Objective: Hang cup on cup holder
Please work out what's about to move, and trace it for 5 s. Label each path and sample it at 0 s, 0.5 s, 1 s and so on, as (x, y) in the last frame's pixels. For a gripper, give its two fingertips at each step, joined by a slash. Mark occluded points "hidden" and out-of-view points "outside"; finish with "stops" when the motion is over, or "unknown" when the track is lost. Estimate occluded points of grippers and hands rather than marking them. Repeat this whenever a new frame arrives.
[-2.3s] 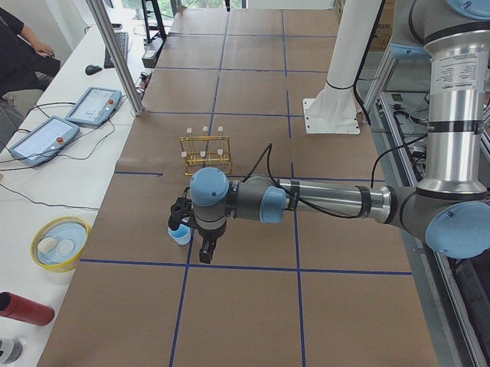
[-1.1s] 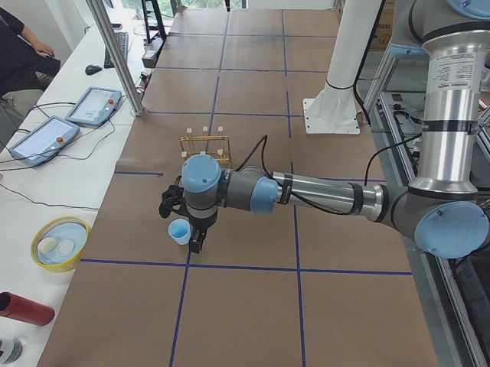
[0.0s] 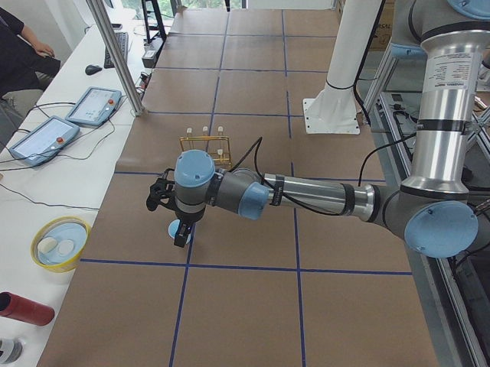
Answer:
robot's left gripper: (182, 242)/(192, 216) (163, 232)/(166, 206) (155, 212)/(155, 187) (173, 216)/(173, 192) (188, 234)/(185, 211) (193, 234)/(190, 213) (199, 236)/(197, 216) (198, 240)/(197, 221) (185, 238)/(183, 217) (183, 244)/(180, 224) (182, 247)/(179, 228)

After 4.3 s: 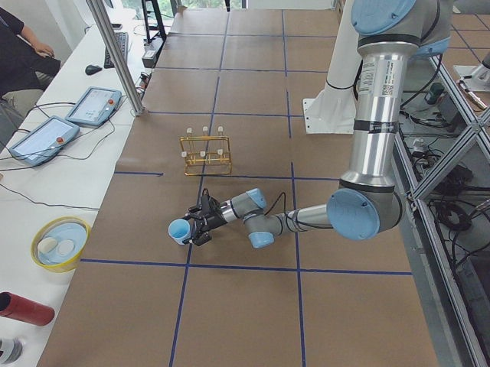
light blue cup: (180, 232) (180, 232) (180, 232) (179, 231) (177, 228) (176, 225) (172, 215) (168, 206) (166, 195) (172, 182) (178, 171)
robot's left gripper: (183, 242)/(181, 222) (182, 246)/(179, 227) (181, 248)/(179, 229) (181, 249)/(178, 230) (180, 248)/(177, 232) (174, 238)/(174, 225) (164, 217)/(168, 205) (158, 204)/(165, 199) (155, 199)/(161, 208) (159, 179)/(164, 197) (171, 162)/(174, 180)

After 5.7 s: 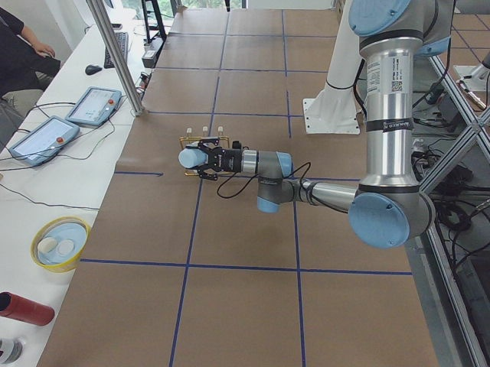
light blue cup: (192, 158) (205, 155) (219, 152) (224, 149) (225, 145) (225, 143) (222, 144) (220, 146) (218, 147) stops
robot's left gripper: (185, 148)/(185, 166) (191, 137)/(190, 155) (211, 143)/(210, 160) (219, 141)/(219, 158) (219, 138)/(219, 154) (219, 135)/(219, 151) (216, 137)/(216, 153) (214, 139)/(214, 155) (212, 141)/(213, 156) stops

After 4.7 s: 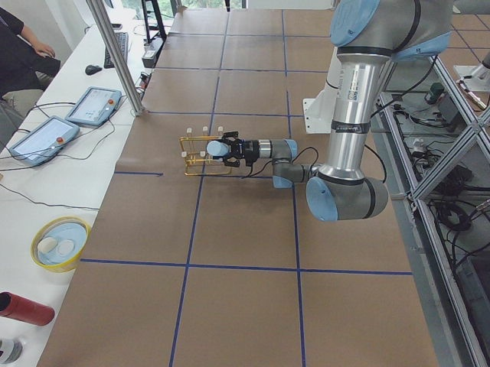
light blue cup: (217, 148) (217, 150) (220, 156) stops
robot's left gripper: (211, 142)/(212, 157) (212, 144)/(212, 158) (212, 143)/(213, 158) (214, 138)/(214, 158) (213, 121)/(212, 143) (209, 107)/(209, 129) (207, 105)/(209, 121) (208, 110)/(215, 113) (210, 116)/(220, 105) (195, 123)/(209, 110) (174, 155)/(191, 140)

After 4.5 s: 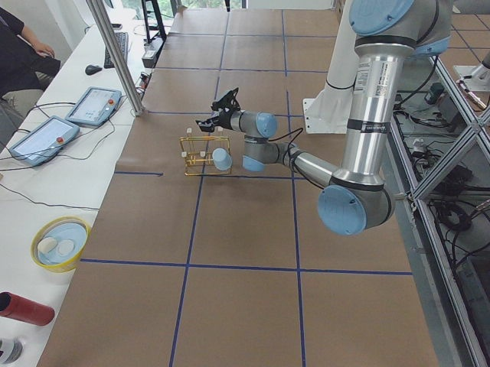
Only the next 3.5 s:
robot's left gripper: (197, 122)/(211, 109) (176, 151)/(192, 136) (161, 198)/(174, 174) (167, 242)/(178, 216) (191, 269)/(199, 241) (210, 267)/(216, 240) (208, 264)/(215, 237) (207, 264)/(214, 236)

